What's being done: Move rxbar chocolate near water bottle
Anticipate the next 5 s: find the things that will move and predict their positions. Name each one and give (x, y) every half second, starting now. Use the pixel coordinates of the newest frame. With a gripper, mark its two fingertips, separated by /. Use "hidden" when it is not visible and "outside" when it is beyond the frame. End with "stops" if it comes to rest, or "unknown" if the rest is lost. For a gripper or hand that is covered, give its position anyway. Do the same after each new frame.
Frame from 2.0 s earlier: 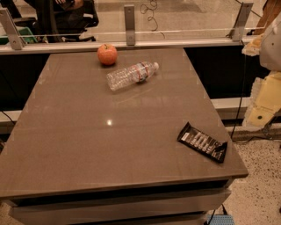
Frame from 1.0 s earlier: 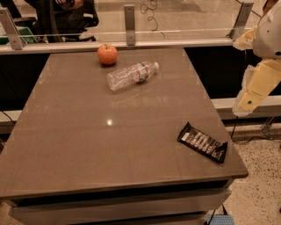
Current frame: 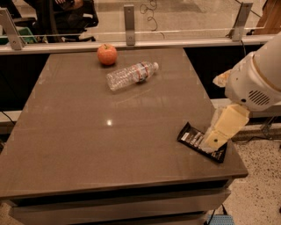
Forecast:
black rxbar chocolate bar: (202, 142) (202, 142) (202, 142) (202, 142) (202, 142) (202, 142) (202, 142) (205, 140) (207, 138) (199, 128) (191, 119)
robot gripper: (204, 149)/(214, 81) (198, 161)/(209, 93) (196, 165)/(208, 99) (194, 167)/(207, 103) (192, 170)/(206, 107) (189, 168)/(205, 116) (187, 163)/(200, 127) (191, 152)/(201, 125) (195, 140)/(202, 123) (187, 131)/(194, 114) (180, 121)/(187, 105)

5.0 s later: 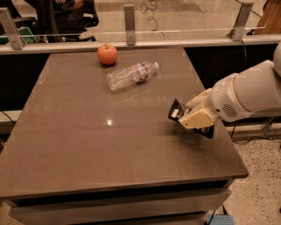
black rxbar chocolate bar: (191, 119) (177, 107) (165, 97) (158, 91) (155, 90) (155, 90) (155, 90) (155, 88) (155, 86) stops
clear plastic water bottle: (131, 76) (131, 76) (131, 76) (131, 75) (128, 72) (123, 66) (120, 63) (122, 65) (122, 65) (121, 64) (120, 63)
robot gripper: (180, 121)/(187, 105) (166, 109)/(172, 95) (156, 99)/(162, 86) (149, 93)/(155, 81) (147, 92)/(152, 81) (147, 92)/(152, 81) (147, 92)/(152, 81) (146, 89)/(150, 80) (144, 80)/(145, 77) stops

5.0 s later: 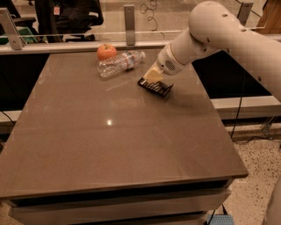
black rxbar chocolate bar: (155, 86) (155, 86) (155, 86) (155, 86) (155, 86) (154, 86) (151, 86) (147, 83) (143, 81) (141, 79) (139, 77)
robot gripper: (144, 79)/(146, 76) (146, 85)/(151, 74) (144, 94)/(161, 66) (144, 99)/(164, 65) (145, 100)/(162, 71) (145, 97)/(157, 76) (144, 88)/(150, 77) (140, 85)/(146, 74) (136, 83)/(143, 72) (134, 81)/(140, 71) (132, 80)/(138, 69)

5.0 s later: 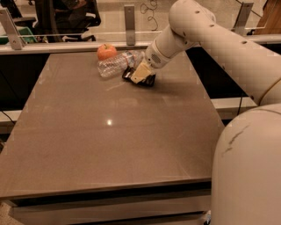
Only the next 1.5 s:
robot gripper: (132, 80)/(138, 69) (132, 78)/(138, 68) (131, 82)/(141, 64) (130, 87)/(144, 60)

